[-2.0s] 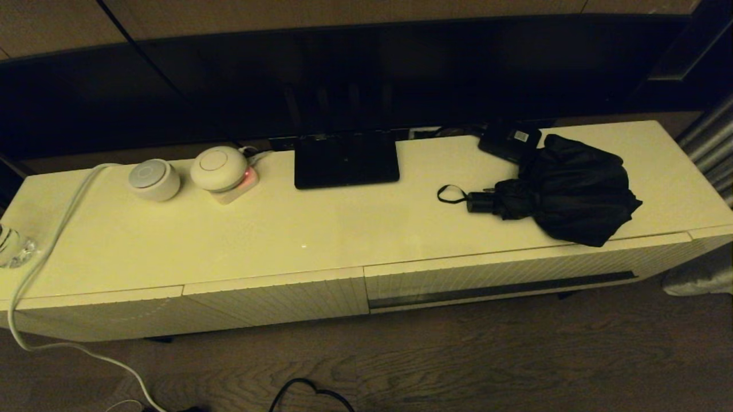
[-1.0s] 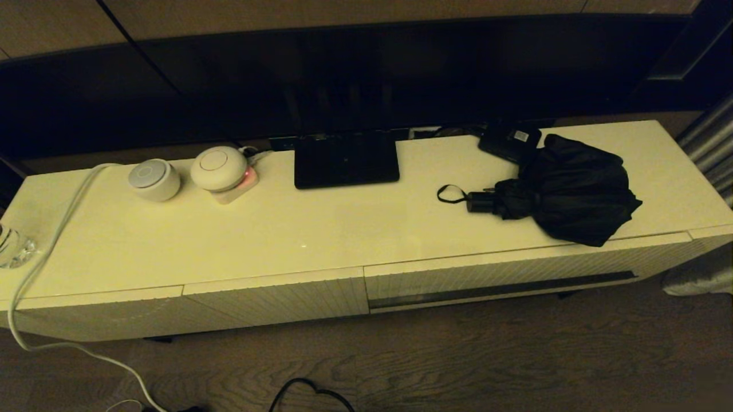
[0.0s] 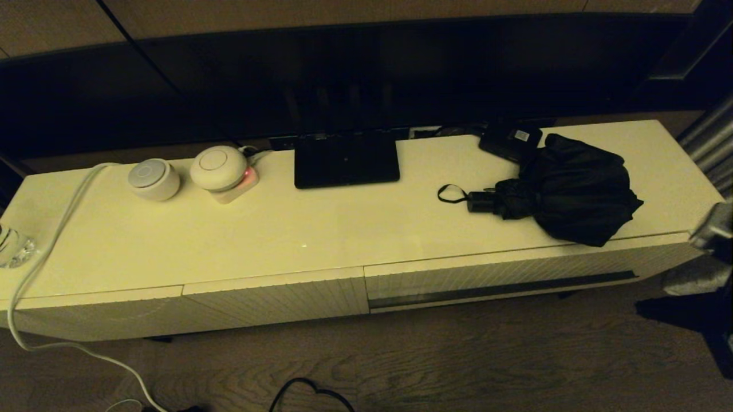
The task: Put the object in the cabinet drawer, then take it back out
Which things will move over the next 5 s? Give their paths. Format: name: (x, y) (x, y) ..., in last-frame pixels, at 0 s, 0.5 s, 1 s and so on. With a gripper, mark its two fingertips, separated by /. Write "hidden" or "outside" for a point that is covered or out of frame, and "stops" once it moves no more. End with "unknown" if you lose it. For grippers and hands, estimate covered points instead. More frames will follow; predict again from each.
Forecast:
robot's right gripper: (640, 303)/(640, 302) (558, 325)/(559, 324) (534, 340)/(534, 339) (521, 355)/(521, 353) (524, 362)/(524, 360) (521, 364)/(518, 337) (526, 375)/(516, 327) (515, 363)/(505, 311) (508, 348)/(500, 297) (501, 334)/(496, 285) (500, 334)/(495, 286)

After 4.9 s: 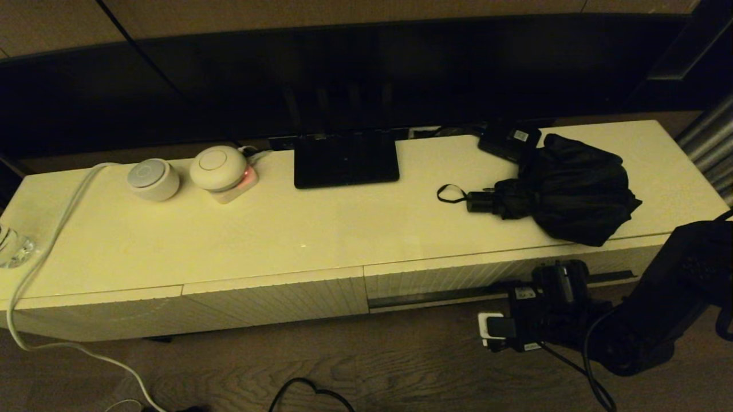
white cabinet drawer: (525, 271) (525, 272) (528, 279) (530, 286) (532, 293) stops
robot's right gripper: (499, 332)/(494, 284) (504, 350)/(498, 300) (515, 377)/(504, 323) (529, 411)/(514, 351) outside/(522, 358) (549, 407)/(538, 355) (609, 368)/(609, 366) (711, 378)/(711, 375) (693, 315)/(693, 313) (607, 286)/(607, 285) (576, 291)/(577, 290)

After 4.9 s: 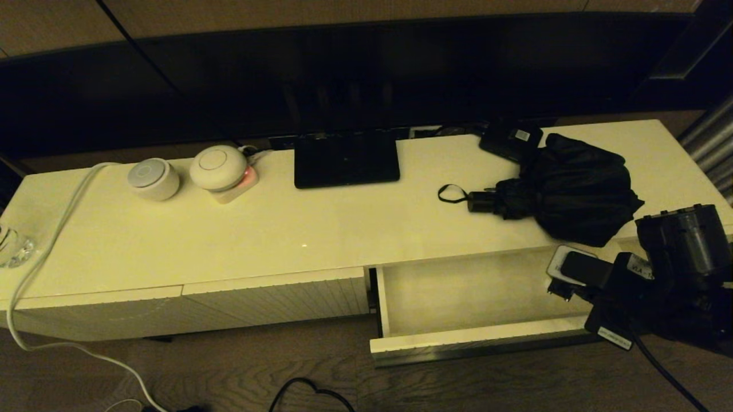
white cabinet drawer: (534, 298) (534, 298) (534, 298) (534, 298) (534, 298) (534, 298) (534, 298) (535, 301) (537, 310) (541, 321) (543, 327)
robot's right gripper: (578, 290)/(579, 289) (561, 289)/(562, 288) (544, 273)/(545, 273) (530, 264)/(531, 263) (527, 263)/(528, 263) (530, 280)/(531, 279) (536, 303)/(537, 303) (542, 320)/(543, 320) (547, 341)/(548, 341) (551, 368)/(552, 367) (551, 362)/(553, 362)

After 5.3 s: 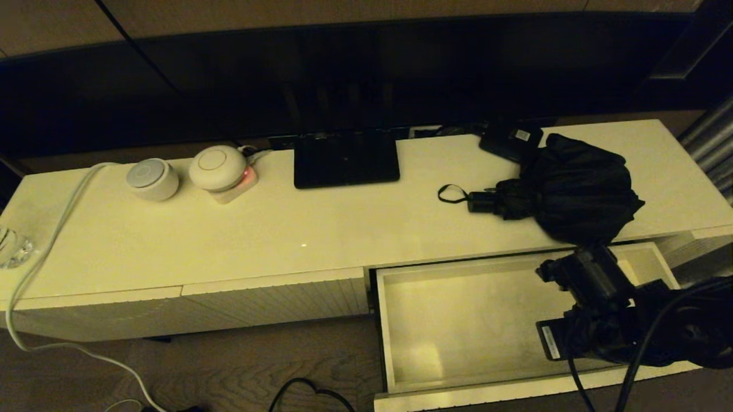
robot's right gripper: (555, 339)/(556, 339) (580, 312)/(581, 311) (614, 294)/(614, 292) (583, 287)/(585, 251) (557, 270)/(554, 213) (549, 243)/(548, 183) (546, 241)/(544, 182) (545, 248)/(544, 189) (538, 230)/(542, 172) (529, 218)/(535, 162) (523, 204)/(531, 161)

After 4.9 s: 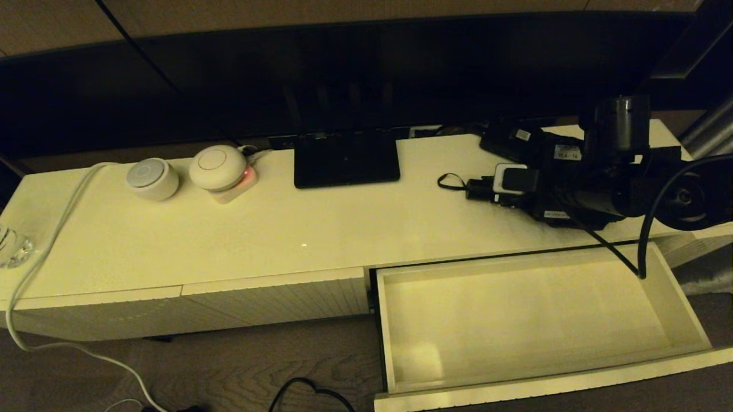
black folding umbrella: (554, 182) (555, 182) (569, 192) (598, 200) (615, 248) (622, 273) (602, 285) (601, 297) (599, 304) (570, 308) (553, 316)
robot's right gripper: (523, 206)/(533, 153) (526, 201)/(530, 178) (542, 209)/(548, 185) (579, 223)/(584, 197) (602, 266)/(606, 236) (611, 295)/(618, 265) (582, 308)/(588, 281) (584, 314)/(584, 288) (594, 321)/(594, 297) (553, 321)/(554, 297) (552, 335)/(555, 286)

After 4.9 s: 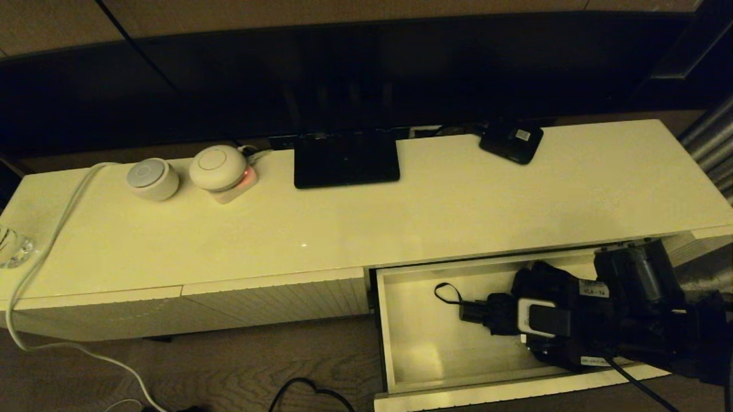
black folding umbrella: (553, 316) (553, 316) (553, 316) (553, 316) (553, 316) (553, 316) (547, 303) (537, 282) (527, 260) (521, 243) hidden
white cabinet drawer: (543, 327) (543, 327) (543, 327) (543, 327) (543, 327) (543, 327) (540, 318) (536, 303) (531, 289) (528, 280) (525, 273)
robot's right gripper: (549, 335)/(551, 290) (576, 330)/(590, 279) (635, 377)/(635, 375) outside outside outside (574, 388)/(574, 386) (551, 353)/(551, 352) (537, 307)/(537, 305) (532, 287)/(533, 286) (528, 279)/(529, 278)

